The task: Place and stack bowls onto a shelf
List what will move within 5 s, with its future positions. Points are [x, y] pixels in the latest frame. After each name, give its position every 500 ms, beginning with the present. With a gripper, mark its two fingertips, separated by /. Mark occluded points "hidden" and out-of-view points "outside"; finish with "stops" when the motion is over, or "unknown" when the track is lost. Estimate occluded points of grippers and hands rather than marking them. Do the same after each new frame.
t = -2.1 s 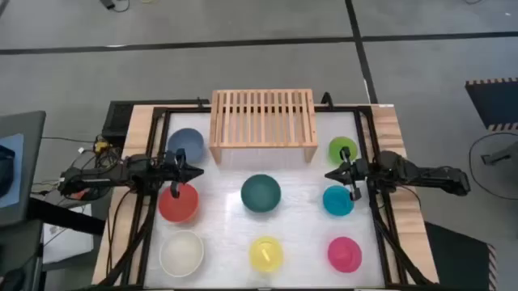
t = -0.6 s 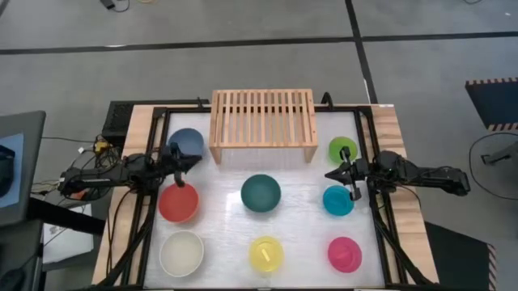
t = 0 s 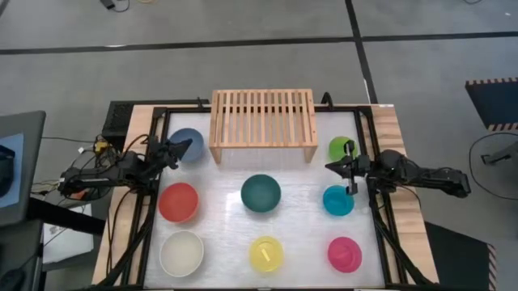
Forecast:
slate blue bowl: [185, 145] [185, 145] [185, 145] [185, 145] [184, 145] [181, 144] [180, 116] [196, 107] [217, 104] [231, 103] [235, 105]
robot's left gripper: [192, 140]/[192, 140] [192, 135]/[192, 135] [169, 129]/[178, 130] [165, 134]/[176, 135] [165, 142]/[172, 143] [165, 143]/[165, 143] [159, 110]/[159, 110] [187, 96]/[187, 96] [215, 96]/[215, 96] [217, 99]/[217, 99] [217, 99]/[220, 101]
robot's right gripper: [326, 166]/[326, 165] [328, 151]/[328, 151] [328, 146]/[327, 145] [322, 150]/[322, 149] [320, 150]/[320, 149] stops

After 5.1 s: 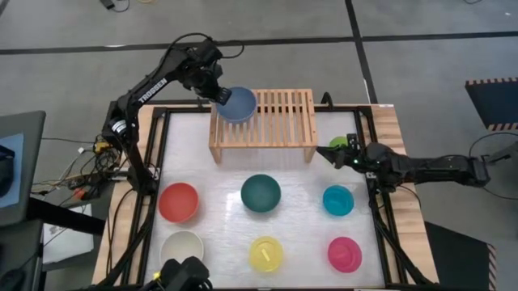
dark green bowl: [261, 193] [261, 193] [261, 193] [261, 193] [261, 193] [261, 193] [264, 191] [258, 193] [251, 187] [245, 167] [240, 142]
robot's left gripper: [216, 99]/[221, 101] [202, 86]/[210, 90] [188, 103]/[198, 109] [200, 139]/[208, 147] [195, 154]/[202, 162] [204, 175]/[209, 183] [211, 170]/[216, 178] [215, 164]/[221, 171] [218, 161]/[223, 168] [213, 151]/[218, 159] [199, 142]/[205, 147]
robot's right gripper: [316, 149]/[317, 148] [308, 150]/[309, 148] [289, 168]/[290, 164] [274, 181]/[277, 178] [275, 187]/[281, 184] [274, 187]/[282, 184] [277, 184]/[277, 184] [269, 186]/[270, 186] [259, 173]/[259, 173] [255, 147]/[255, 147] [246, 125]/[246, 124]

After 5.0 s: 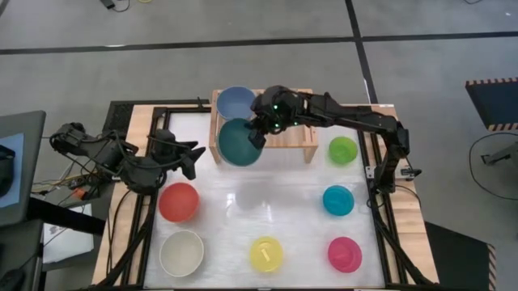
dark green bowl: [240, 142] [231, 116] [223, 90] [233, 96] [236, 102] stops
robot's left gripper: [199, 142]/[205, 147] [197, 136]/[204, 141] [179, 112]/[188, 117] [181, 112]/[189, 118] [186, 116]/[194, 122] [184, 126]/[192, 131] [189, 155]/[196, 160] [190, 153]/[197, 158] [196, 160]/[203, 166] [188, 170]/[193, 178] [180, 180]/[181, 188]
robot's right gripper: [246, 125]/[246, 124] [240, 97]/[240, 97] [235, 78]/[235, 78] [244, 86]/[245, 85] [245, 87]/[250, 85] [249, 78]/[257, 72] [263, 103]/[270, 95] [251, 140]/[254, 129] [248, 163]/[251, 152] [268, 164]/[271, 156] [279, 167]/[281, 160]

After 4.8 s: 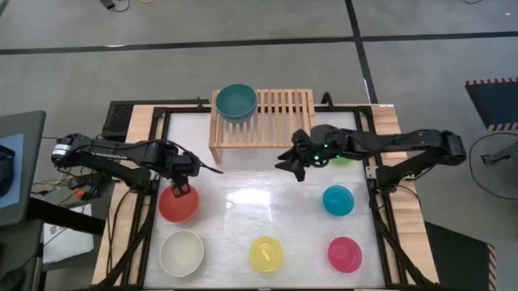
red bowl: [178, 202] [178, 202] [186, 199] [197, 195] [208, 169] [220, 129] [232, 88] [234, 94] stops
robot's left gripper: [183, 172]/[186, 180] [178, 181]/[179, 187] [187, 183]/[188, 184] [193, 178]/[193, 178] [207, 156]/[207, 156] [208, 87]/[208, 87] [218, 80]/[218, 80] [223, 85]/[224, 86] [210, 83]/[215, 86] [194, 141]/[197, 148] [188, 214]/[188, 222]
robot's right gripper: [276, 167]/[278, 159] [278, 161]/[280, 153] [277, 156]/[280, 149] [283, 151]/[286, 144] [299, 136]/[302, 130] [299, 136]/[302, 130] [301, 142]/[306, 137] [301, 141]/[306, 136] [302, 139]/[307, 134] [306, 146]/[312, 141] [305, 153]/[311, 147]

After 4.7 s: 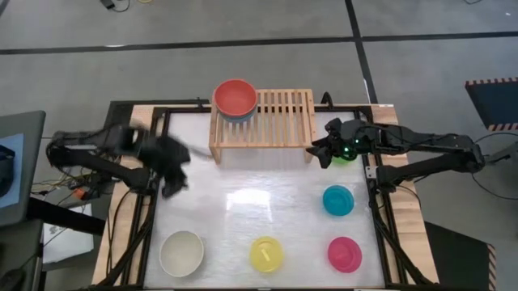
white bowl: [181, 253] [181, 253] [186, 245] [199, 225] [211, 186] [222, 134] [231, 93] [234, 96] stops
robot's left gripper: [188, 181]/[189, 188] [183, 224]/[183, 232] [177, 231]/[178, 239] [190, 228]/[190, 228] [198, 146]/[198, 146] [205, 69]/[205, 69] [219, 85]/[219, 85] [221, 85]/[225, 88] [210, 68]/[216, 74] [212, 85]/[218, 91] [207, 120]/[211, 126]
robot's right gripper: [306, 150]/[311, 144] [305, 156]/[310, 149] [305, 156]/[309, 149] [303, 154]/[308, 147] [303, 153]/[308, 148] [304, 148]/[310, 144] [306, 149]/[313, 145] [308, 149]/[315, 146] [326, 142]/[336, 140] [344, 149]/[354, 149] [350, 157]/[358, 158]

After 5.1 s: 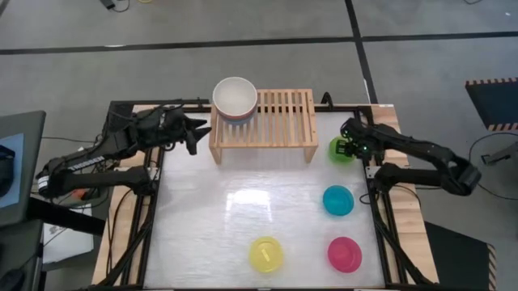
lime green bowl: [342, 150] [341, 142] [320, 119] [302, 102] [297, 106] [291, 111] stops
turquoise bowl: [338, 200] [338, 200] [338, 200] [338, 200] [338, 200] [338, 200] [339, 200] [337, 198] [322, 187] [295, 165] [280, 156]
robot's left gripper: [208, 121]/[211, 127] [210, 125]/[213, 132] [211, 125]/[215, 132] [215, 128]/[219, 134] [214, 130]/[219, 136] [216, 131]/[220, 138] [218, 134]/[221, 140] [218, 136]/[221, 143] [217, 135]/[221, 141] [244, 148]/[247, 154] [270, 144]/[275, 153]
robot's right gripper: [349, 155]/[357, 157] [353, 144]/[353, 145] [347, 101]/[347, 101] [309, 105]/[309, 105] [306, 102]/[315, 101] [329, 145]/[337, 142] [337, 188]/[343, 184] [342, 191]/[342, 191] [336, 184]/[336, 183] [305, 156]/[305, 156] [293, 145]/[293, 145]

